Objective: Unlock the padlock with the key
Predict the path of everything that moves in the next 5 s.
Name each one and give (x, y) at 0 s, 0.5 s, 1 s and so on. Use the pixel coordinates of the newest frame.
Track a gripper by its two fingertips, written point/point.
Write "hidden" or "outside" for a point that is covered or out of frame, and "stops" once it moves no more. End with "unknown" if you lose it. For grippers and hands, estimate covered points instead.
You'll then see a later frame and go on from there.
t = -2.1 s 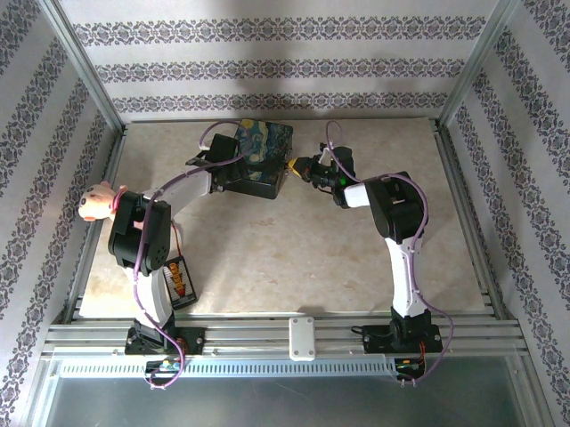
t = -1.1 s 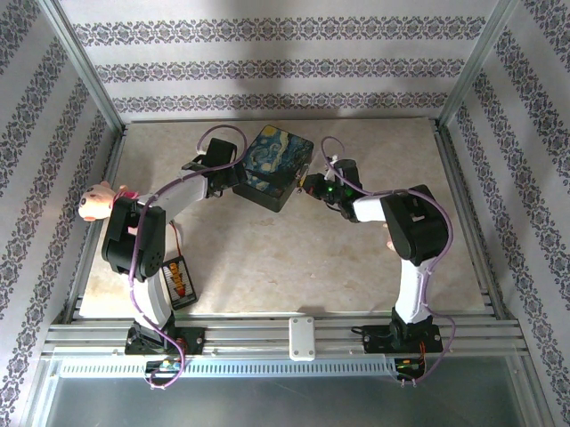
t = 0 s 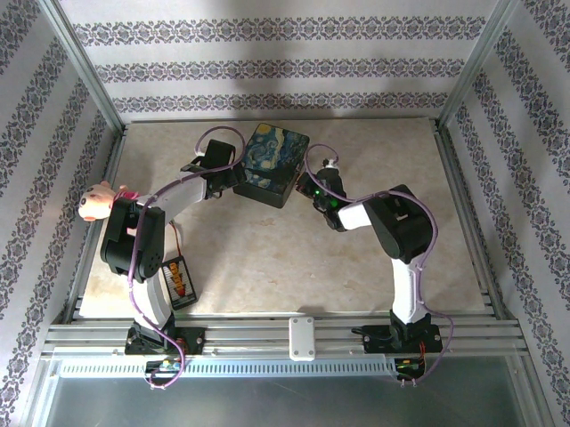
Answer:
Starry Night tin box: (271, 165) (280, 167) (290, 169) (299, 171) (300, 174) (300, 178) stops
small brass padlock: (297, 181) (306, 186) (315, 191) (323, 196) (322, 200) (321, 204) stops
silver keys on ring: (301, 174) (311, 178) (321, 181) (329, 185) (329, 188) (328, 191) stops
robot's left gripper: (207, 185)/(236, 175) (208, 185)/(236, 175) (206, 187)/(234, 177) (196, 197)/(224, 186) (240, 185)/(272, 180) (248, 202)/(279, 201) (247, 203)/(278, 201) (247, 202)/(278, 201) (246, 202)/(277, 200) (247, 202)/(277, 200) (251, 203)/(276, 200)
robot's right gripper: (303, 176)/(303, 176) (303, 173)/(303, 173) (309, 178)/(309, 178) (328, 189)/(328, 189) (322, 198)/(322, 198) stops

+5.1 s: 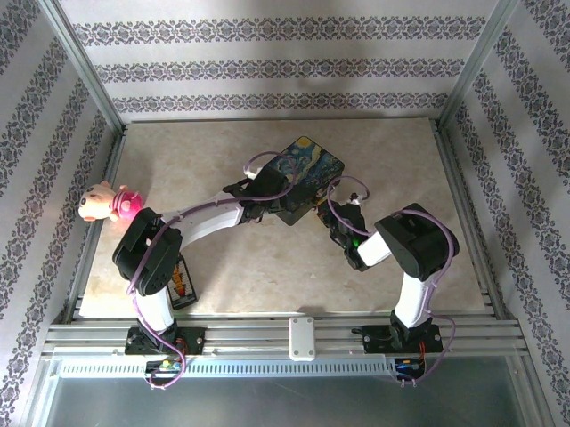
Starry Night tin box: (300, 180) (305, 180) (306, 180) (303, 178) (294, 176) (282, 175) (272, 174) stops
small brass padlock: (319, 205) (322, 205) (326, 205) (333, 201) (337, 199) (332, 206) (326, 214) (321, 220) (320, 226) (325, 232) (328, 235)
silver keys on ring: (328, 196) (333, 199) (337, 200) (345, 195) (349, 190) (340, 195) (332, 201) (324, 208) (322, 215) (328, 219) (331, 222)
robot's left gripper: (252, 203)/(276, 200) (256, 203)/(276, 199) (258, 204)/(277, 198) (257, 203)/(276, 197) (228, 190)/(246, 182) (212, 182)/(231, 173) (209, 191)/(233, 179) (197, 193)/(223, 179) (187, 199)/(214, 183) (185, 201)/(211, 185) (173, 201)/(200, 184)
robot's right gripper: (323, 202)/(323, 202) (328, 205)/(328, 205) (332, 202)/(332, 202) (340, 200)/(340, 200) (356, 199)/(356, 199) (340, 210)/(340, 210) (329, 208)/(329, 208) (318, 211)/(318, 211) (322, 228)/(322, 228) (328, 230)/(335, 233) (344, 214)/(356, 219)

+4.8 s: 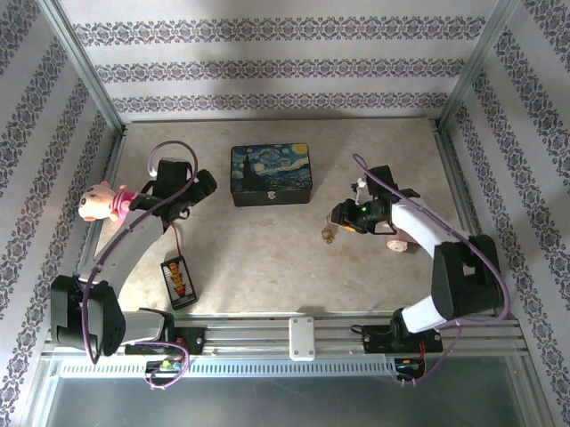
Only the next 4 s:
robot's left gripper: (181, 200)/(207, 182) (159, 209)/(188, 193) (145, 213)/(175, 199) (152, 208)/(183, 201) (169, 206)/(198, 206) (173, 196)/(203, 197) stops
robot's right gripper: (332, 221)/(343, 226) (362, 210)/(385, 219) (381, 211)/(411, 222) (388, 204)/(420, 212) (381, 197)/(413, 202) (374, 201)/(404, 204) (365, 194)/(394, 193) stops

